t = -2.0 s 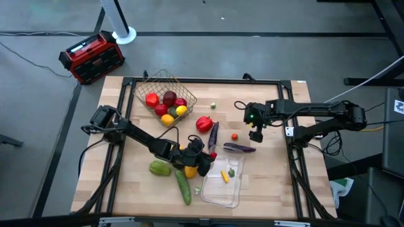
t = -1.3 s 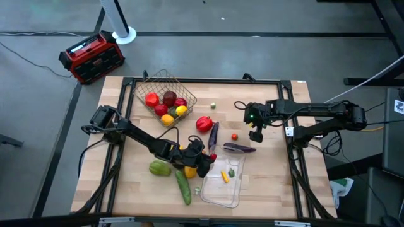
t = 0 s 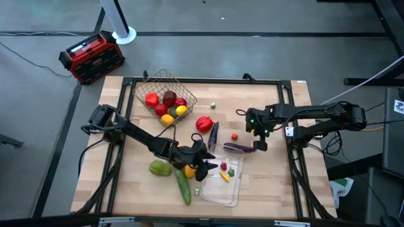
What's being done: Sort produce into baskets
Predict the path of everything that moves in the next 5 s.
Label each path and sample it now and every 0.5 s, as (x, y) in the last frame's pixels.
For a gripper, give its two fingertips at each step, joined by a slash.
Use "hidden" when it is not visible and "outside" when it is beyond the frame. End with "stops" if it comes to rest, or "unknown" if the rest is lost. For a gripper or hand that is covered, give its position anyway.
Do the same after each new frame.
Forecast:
long purple eggplant: (239, 148) (239, 148) (239, 148) (239, 144) (237, 143) (233, 145) (230, 148) (230, 154) (230, 160) (228, 158) (224, 163)
robot's left gripper: (216, 158)/(218, 166) (216, 154)/(218, 163) (216, 154)/(218, 163) (216, 154)/(218, 162) (217, 148)/(219, 156) (216, 139)/(218, 149) (212, 130)/(214, 140) (210, 130)/(212, 139) (207, 134)/(209, 143) (205, 136)/(207, 145) (197, 140)/(199, 149)
robot's right gripper: (253, 149)/(254, 137) (248, 152)/(248, 139) (247, 154)/(246, 142) (247, 150)/(247, 145) (251, 136)/(250, 132) (244, 143)/(243, 139) (244, 157)/(243, 153) (243, 161)/(242, 158) (243, 161)/(242, 158) (242, 160)/(241, 156) (241, 160)/(240, 151)

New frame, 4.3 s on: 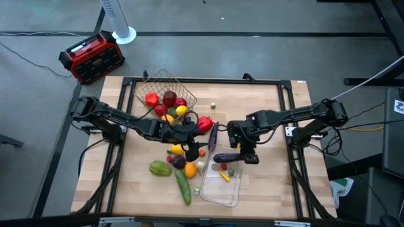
small red radish: (223, 166) (229, 167) stops
long purple eggplant: (229, 158) (225, 160) (222, 169) stops
yellow lemon: (177, 149) (177, 149) hidden hidden (177, 149) (177, 150) (177, 150) (178, 151) (179, 153) (180, 151) (183, 143)
robot's left gripper: (205, 135)/(207, 144) (204, 136)/(205, 145) (183, 141)/(184, 149) (178, 140)/(179, 149) (179, 141)/(178, 150) (178, 143)/(178, 152) (178, 143)/(178, 152) (177, 143)/(176, 152) (179, 147)/(177, 155) (180, 145)/(178, 152) (187, 138)/(186, 146)

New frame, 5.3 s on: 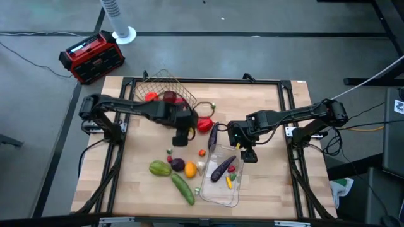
yellow lemon: (187, 132) (177, 110) (172, 108) stops
robot's left gripper: (189, 122)/(189, 130) (170, 103)/(171, 111) (169, 100)/(170, 108) (168, 98)/(170, 110) (168, 98)/(172, 110) (168, 98)/(172, 110) (168, 98)/(172, 110) (170, 98)/(174, 109) (170, 97)/(174, 109) (165, 106)/(170, 117) (165, 123)/(169, 135)
robot's right gripper: (241, 158)/(240, 149) (240, 155)/(239, 145) (239, 150)/(238, 140) (239, 150)/(238, 140) (236, 140)/(235, 130) (237, 141)/(235, 131) (235, 139)/(234, 130) (235, 139)/(233, 132) (235, 136)/(234, 132) (225, 121)/(224, 116) (191, 107)/(191, 102)

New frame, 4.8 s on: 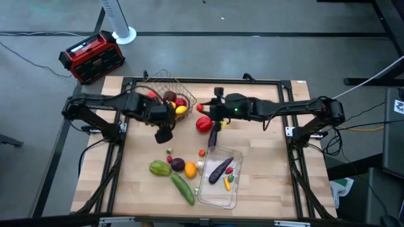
red strawberry: (199, 108) (184, 102) (183, 102) hidden hidden hidden hidden hidden hidden hidden hidden
robot's left gripper: (165, 116)/(169, 129) (162, 132)/(167, 145) (157, 142)/(163, 155) (155, 146)/(160, 158) (156, 153)/(161, 166) (158, 157)/(162, 170) (163, 159)/(165, 176) (164, 159)/(165, 177) (163, 156)/(161, 173) stops
robot's right gripper: (200, 110)/(200, 104) (184, 103)/(185, 99) (183, 104)/(184, 99) (183, 104)/(185, 96) (183, 106)/(186, 94) (183, 106)/(186, 94) (183, 107)/(186, 94) (183, 106)/(187, 93) (203, 114)/(203, 100) (220, 114)/(221, 99) (224, 117)/(224, 102)

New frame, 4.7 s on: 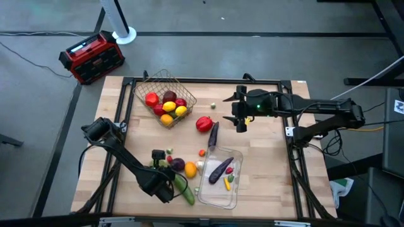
green chayote: (160, 167) (160, 166) (159, 165) (159, 163) (161, 164) (166, 165) (170, 167) (193, 156) (209, 155) (213, 158) (213, 161)
robot's left gripper: (163, 158)/(161, 174) (164, 159)/(163, 175) (166, 160)/(166, 177) (163, 157)/(161, 173) (162, 162)/(161, 171) (163, 163)/(162, 170) (176, 158)/(178, 165) (204, 152)/(205, 160) (220, 150)/(221, 158) (220, 148)/(223, 159) (214, 140)/(216, 154)

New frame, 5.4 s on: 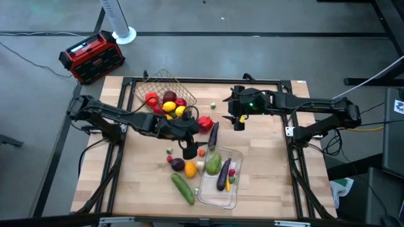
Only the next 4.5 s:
robot's left gripper: (205, 129)/(207, 143) (205, 126)/(207, 140) (205, 124)/(208, 141) (204, 119)/(208, 136) (204, 120)/(208, 135) (203, 115)/(209, 129) (201, 112)/(208, 125) (201, 114)/(208, 127) (205, 115)/(211, 129) (203, 111)/(211, 125)

